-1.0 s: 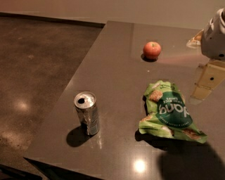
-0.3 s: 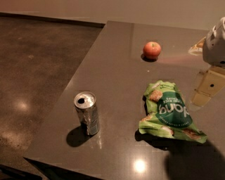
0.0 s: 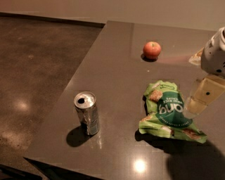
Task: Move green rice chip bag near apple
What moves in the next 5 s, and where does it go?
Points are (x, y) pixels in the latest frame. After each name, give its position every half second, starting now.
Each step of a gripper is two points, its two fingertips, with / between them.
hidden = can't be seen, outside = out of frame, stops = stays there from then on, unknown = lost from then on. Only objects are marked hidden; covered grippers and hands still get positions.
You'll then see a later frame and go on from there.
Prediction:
green rice chip bag: (170, 113) (170, 113) (170, 113) (170, 113) (169, 112) (168, 108) (171, 98) (172, 87) (173, 77) (175, 68) (175, 62)
robot gripper: (188, 115)/(190, 61) (177, 119)/(189, 71) (167, 117)/(183, 79) (159, 119)/(176, 83) (152, 118)/(169, 91) (151, 112)/(165, 95) (156, 101)/(165, 90) (158, 86)/(167, 77) (161, 73)/(169, 67) (164, 65)/(172, 59) (165, 59)/(173, 53)

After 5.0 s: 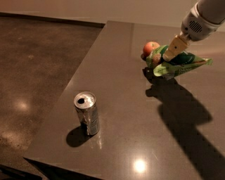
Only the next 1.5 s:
green rice chip bag: (175, 62) (177, 61) (180, 62) (181, 68)
robot gripper: (165, 59)/(173, 53) (168, 58)/(175, 52) (171, 59)/(178, 53) (167, 62)/(178, 50)

